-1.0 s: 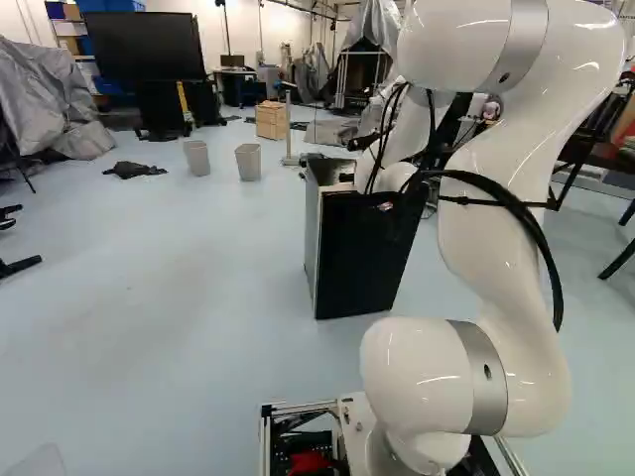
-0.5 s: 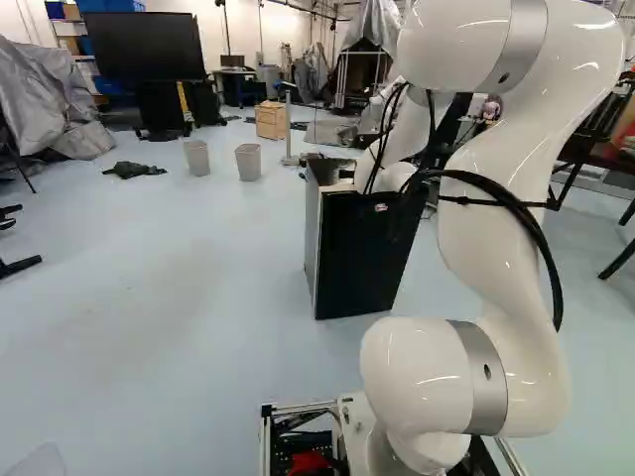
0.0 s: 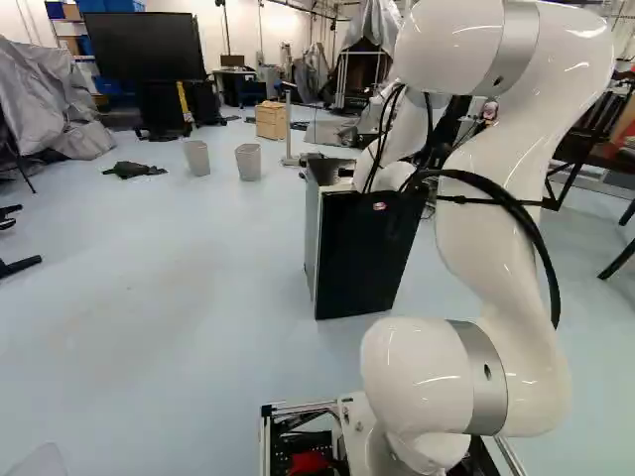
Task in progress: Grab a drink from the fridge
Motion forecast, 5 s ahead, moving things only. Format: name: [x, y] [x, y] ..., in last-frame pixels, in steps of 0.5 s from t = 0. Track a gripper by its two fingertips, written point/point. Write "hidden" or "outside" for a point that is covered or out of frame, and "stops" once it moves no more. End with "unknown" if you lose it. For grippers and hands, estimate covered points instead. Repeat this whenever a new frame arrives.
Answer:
red soda can: hidden hidden hidden hidden hidden hidden hidden hidden [351, 184] [351, 196] [352, 209]
robot gripper: [358, 168]/[385, 168] [357, 166]/[383, 166] [358, 165]/[374, 165] [353, 162]/[370, 162] [353, 159]/[370, 159] [351, 159]/[368, 159] [347, 167]/[365, 167] [343, 175]/[362, 175] [340, 184]/[361, 184] [341, 197]/[362, 197] [341, 209]/[363, 209]

